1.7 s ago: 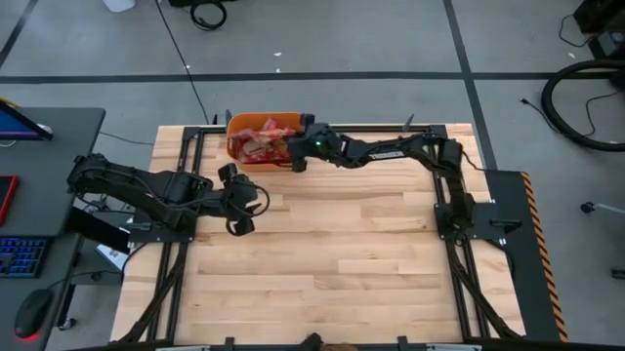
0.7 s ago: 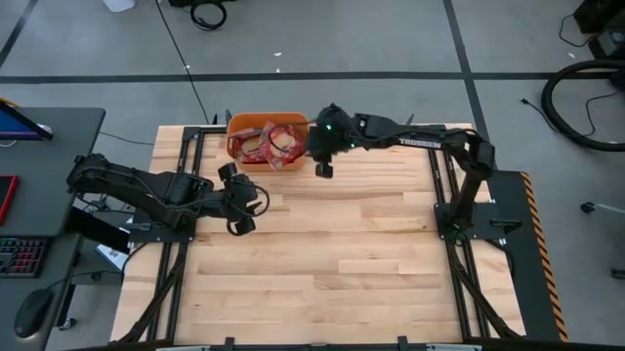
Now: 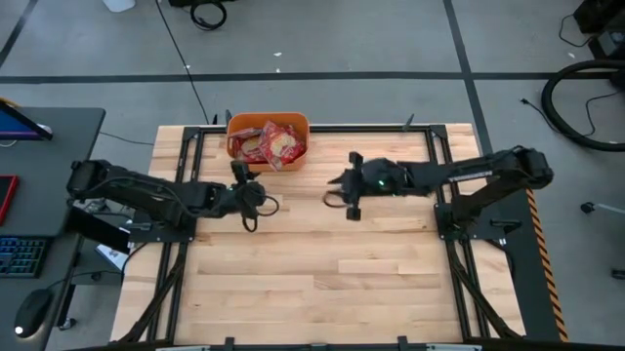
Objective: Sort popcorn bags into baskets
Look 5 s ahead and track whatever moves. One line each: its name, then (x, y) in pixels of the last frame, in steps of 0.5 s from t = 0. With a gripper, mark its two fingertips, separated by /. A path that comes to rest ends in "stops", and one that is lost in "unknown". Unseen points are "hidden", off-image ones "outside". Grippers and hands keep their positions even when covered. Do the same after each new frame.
robot's left gripper: (260, 173)/(263, 186) (267, 163)/(264, 174) (276, 161)/(270, 168) (278, 161)/(277, 161) (274, 140)/(274, 140) (262, 123)/(262, 128) (264, 117)/(266, 124) (243, 118)/(247, 125) (242, 125)/(248, 137) (246, 133)/(247, 135) (242, 110)/(243, 111)
robot's right gripper: (327, 190)/(328, 182) (330, 212)/(330, 204) (332, 225)/(333, 217) (335, 229)/(336, 221) (334, 227)/(336, 219) (333, 222)/(335, 213) stops

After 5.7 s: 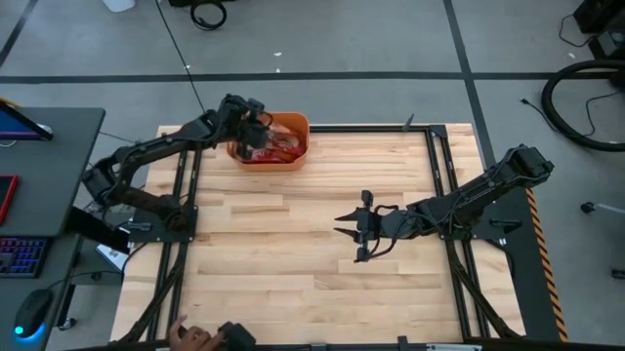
robot's left gripper: (269, 128)/(268, 129) (250, 118)/(249, 125) (258, 143)/(259, 150) (262, 168)/(262, 170) (254, 176)/(254, 177) (249, 177)/(249, 178) (248, 181)/(248, 182) (234, 196)/(234, 197) (230, 196)/(229, 197) (237, 203)/(237, 204) (236, 212)/(235, 213)
robot's right gripper: (334, 228)/(335, 220) (335, 228)/(336, 219) (344, 224)/(345, 216) (365, 212)/(365, 205) (382, 210)/(381, 203) (386, 200)/(386, 193) (386, 200)/(386, 193) (410, 184)/(409, 177) (416, 179)/(414, 172) (417, 158)/(418, 152) (427, 137)/(430, 133)

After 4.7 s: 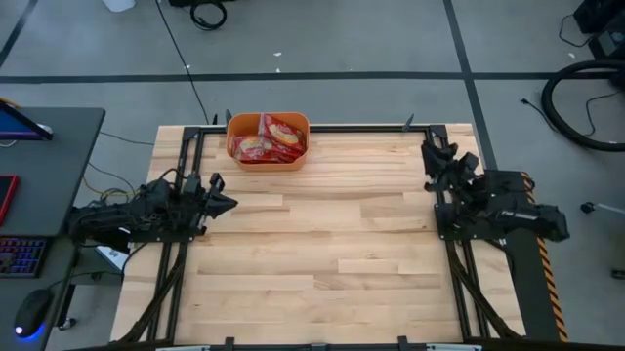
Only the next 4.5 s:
robot's left gripper: (237, 203)/(237, 204) (236, 212)/(235, 213) (237, 208)/(236, 210) (237, 209)/(236, 210) (232, 225)/(231, 226) (234, 236)/(233, 238) stops
robot's right gripper: (421, 146)/(423, 141) (425, 139)/(428, 135) (399, 159)/(403, 154) stops

